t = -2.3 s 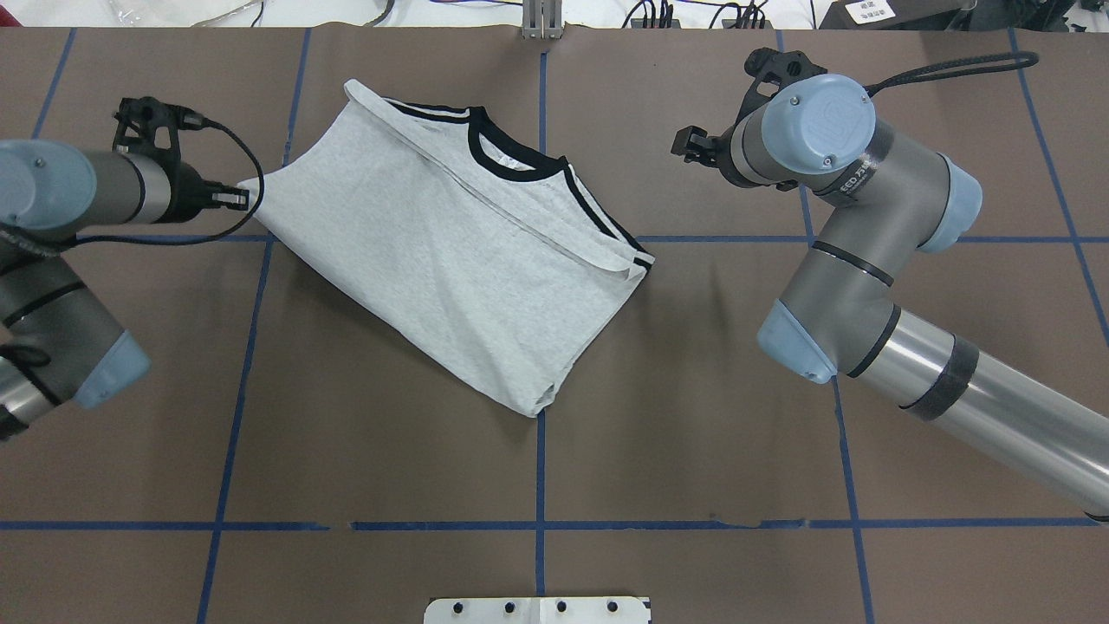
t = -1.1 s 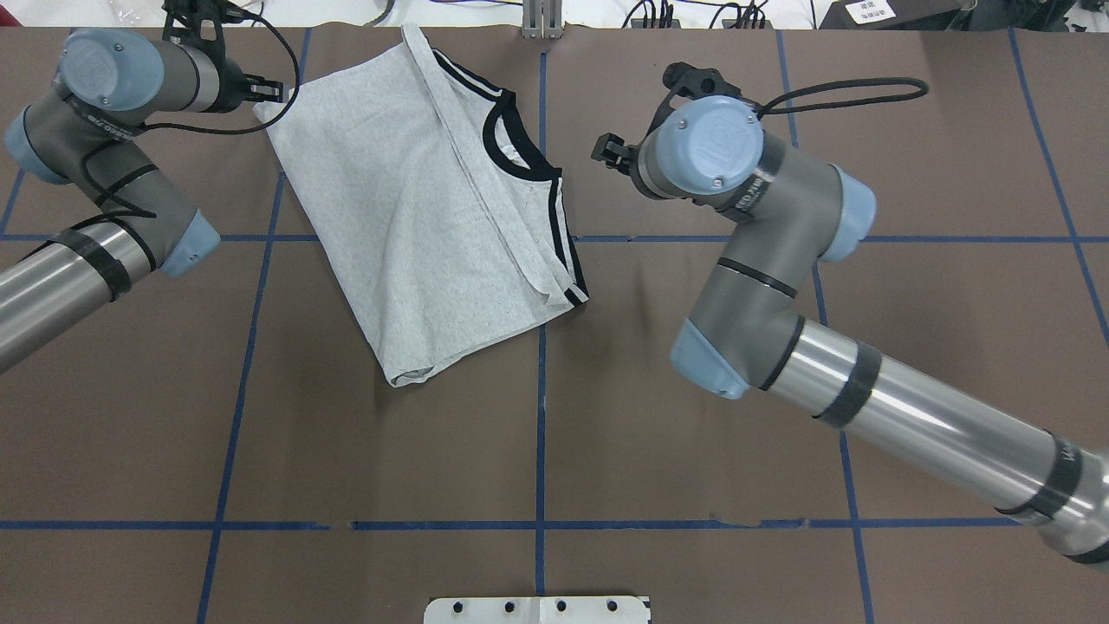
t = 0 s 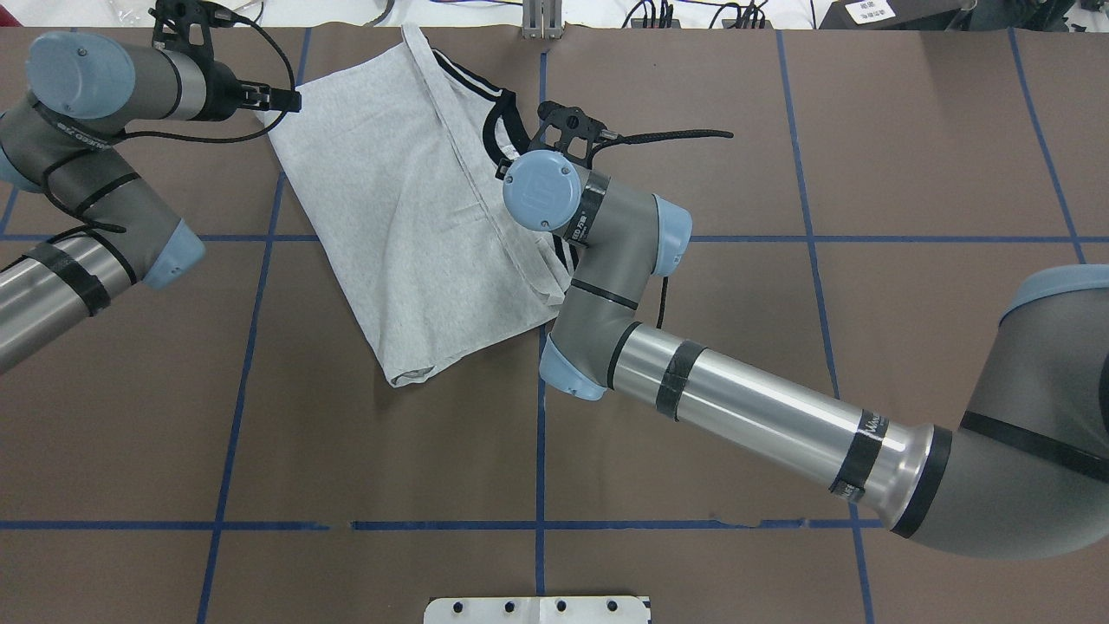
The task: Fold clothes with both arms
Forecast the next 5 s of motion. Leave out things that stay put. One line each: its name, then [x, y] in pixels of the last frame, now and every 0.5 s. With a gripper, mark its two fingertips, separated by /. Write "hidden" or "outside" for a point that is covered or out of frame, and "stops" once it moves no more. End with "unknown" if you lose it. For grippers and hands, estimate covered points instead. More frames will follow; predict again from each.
grey t-shirt with black trim: [421, 206] [421, 206] [422, 207] [463, 238] [501, 267] [511, 276] stops
robot's right gripper: [525, 176]/[574, 196] [532, 187]/[565, 200] [545, 200]/[549, 202] [574, 231]/[576, 232] [620, 302]/[621, 302] [615, 306]/[644, 313] [549, 245]/[614, 256] [543, 210]/[603, 211] [560, 220]/[617, 219] [558, 229]/[615, 227] [560, 237]/[617, 233]

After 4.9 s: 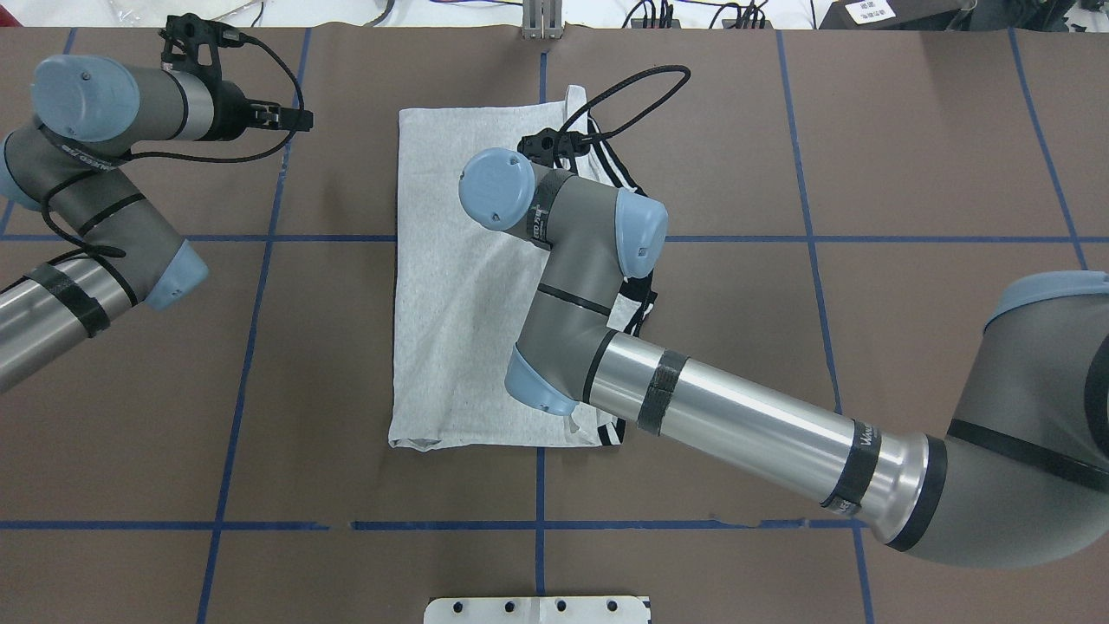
robot's right gripper: [560, 236]/[616, 233] [573, 237]/[628, 227] [602, 226]/[657, 208] [654, 240]/[711, 220] [612, 228]/[673, 211] [568, 264]/[629, 249] [562, 296]/[622, 281] [573, 343]/[634, 326] [586, 360]/[647, 342] [644, 372]/[706, 352] [683, 365]/[749, 345]

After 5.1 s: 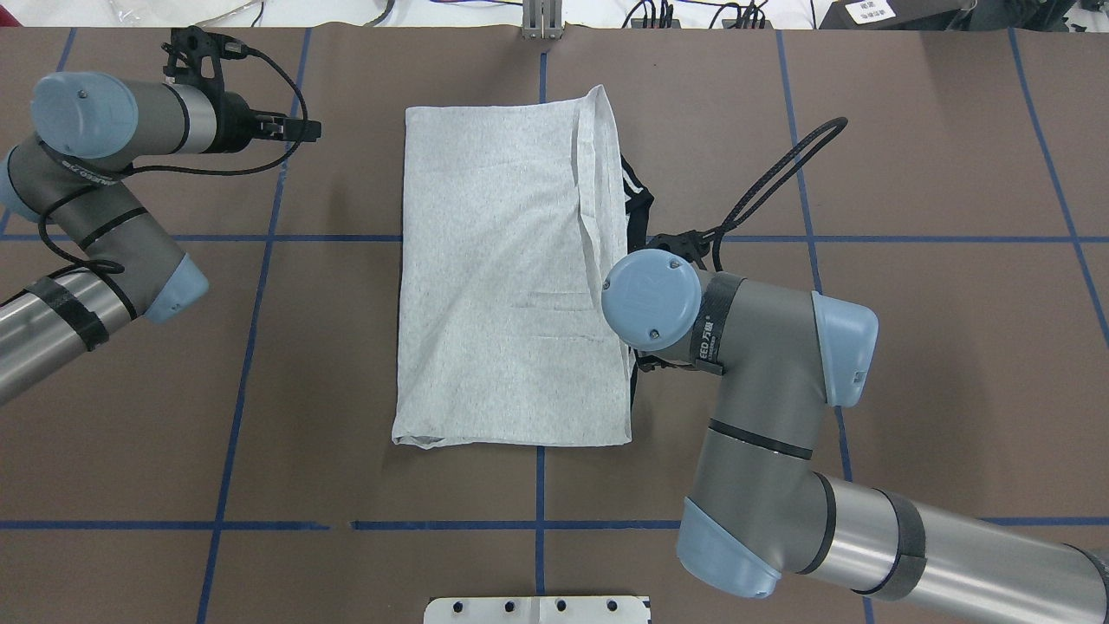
robot's left gripper: [267, 121]/[319, 130] [267, 162]/[317, 161] [264, 273]/[313, 269] [324, 368]/[377, 356] [376, 406]/[422, 393] [392, 419]/[423, 410] [400, 426]/[423, 419] [418, 425]/[419, 425] stops
robot's right gripper: [673, 359]/[741, 340] [606, 334]/[678, 333] [580, 364]/[649, 387] [572, 364]/[637, 392] [572, 361]/[637, 389] [572, 363]/[637, 391] [571, 371]/[635, 399] [578, 379]/[628, 413] [587, 395]/[634, 431] [570, 398]/[616, 433] [574, 398]/[604, 423]

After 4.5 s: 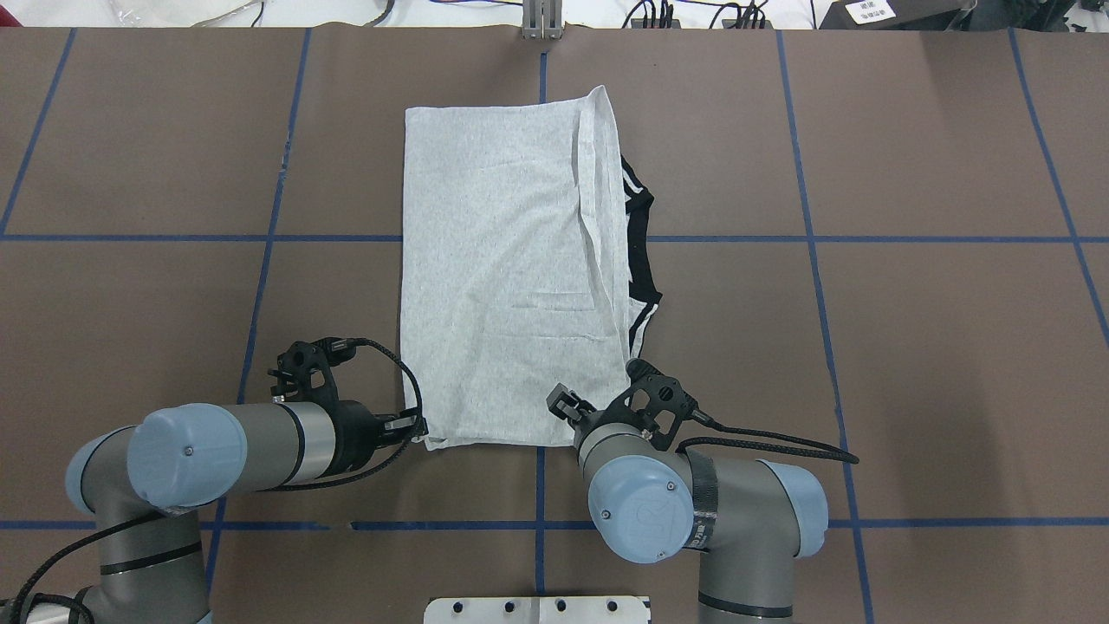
grey t-shirt with black trim: [516, 274] [516, 274] [523, 309] [531, 350] [539, 387] [540, 365] [541, 344] [541, 336] [541, 329] stops
robot's left gripper: [424, 425]/[426, 425] [424, 425]/[426, 424] [427, 424]/[429, 424] [430, 435]/[432, 434] [397, 467]/[400, 467] [430, 389]/[433, 388] [429, 314]/[431, 313] [424, 279]/[426, 279] [403, 260]/[437, 256] [377, 246]/[439, 243] [374, 249]/[436, 246]
robot's right gripper: [570, 398]/[615, 433] [574, 398]/[603, 422] [584, 397]/[590, 402] [597, 403]/[604, 409] [637, 456]/[646, 463] [591, 358]/[598, 363] [603, 296]/[610, 301] [600, 271]/[607, 275] [585, 244]/[620, 263] [541, 282]/[601, 310] [565, 272]/[624, 292]

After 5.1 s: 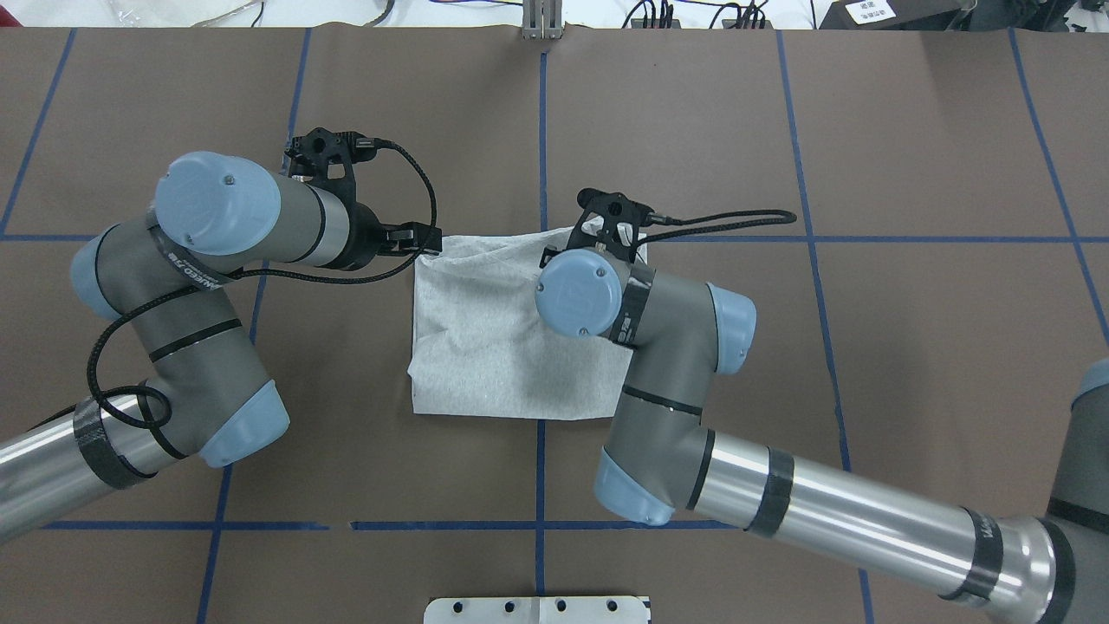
robot's left gripper: [374, 249]/[435, 246] [372, 251]/[433, 247] [383, 284]/[443, 277] [405, 369]/[462, 361] [435, 399]/[466, 394] [431, 404]/[433, 404] [411, 407]/[449, 401] [405, 405]/[462, 395] [425, 398]/[481, 386] stops
robot's right gripper: [572, 260]/[630, 279] [644, 195]/[701, 206] [647, 172]/[708, 182] [641, 174]/[705, 185] [643, 175]/[706, 186] [642, 177]/[706, 188] [646, 181]/[711, 193] stops

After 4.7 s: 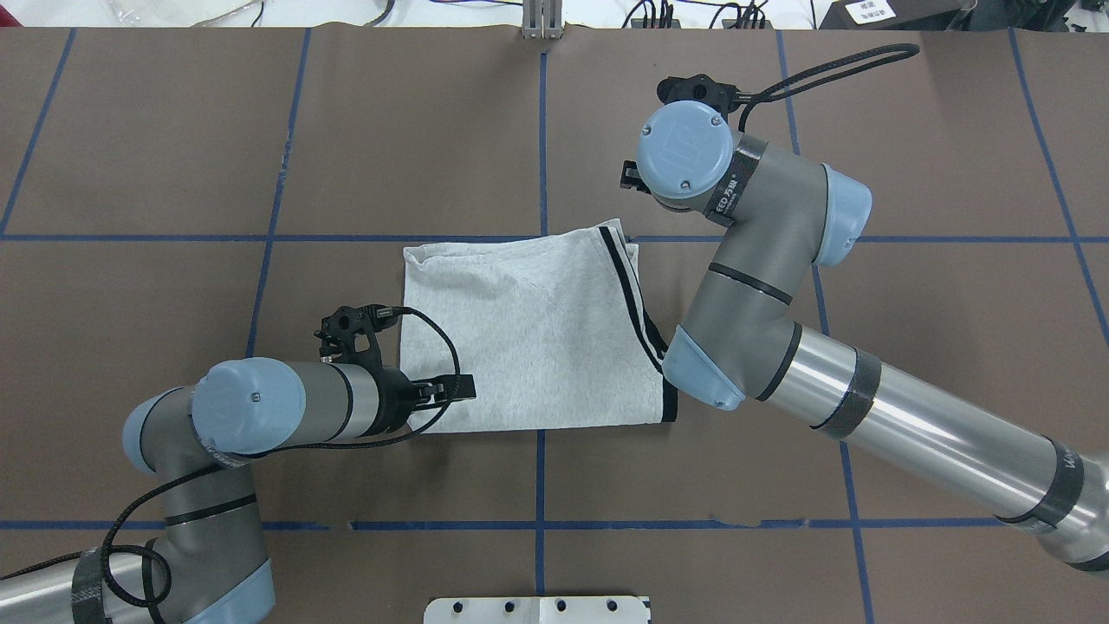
robot's left gripper: [417, 401]/[473, 390] [410, 389]/[468, 379] [290, 324]/[355, 329] outside/[60, 262] outside outside outside outside outside outside outside
robot's right gripper: [650, 186]/[714, 196] [643, 190]/[707, 199] [743, 178]/[810, 174] [979, 171]/[1045, 148] outside outside outside outside outside outside outside

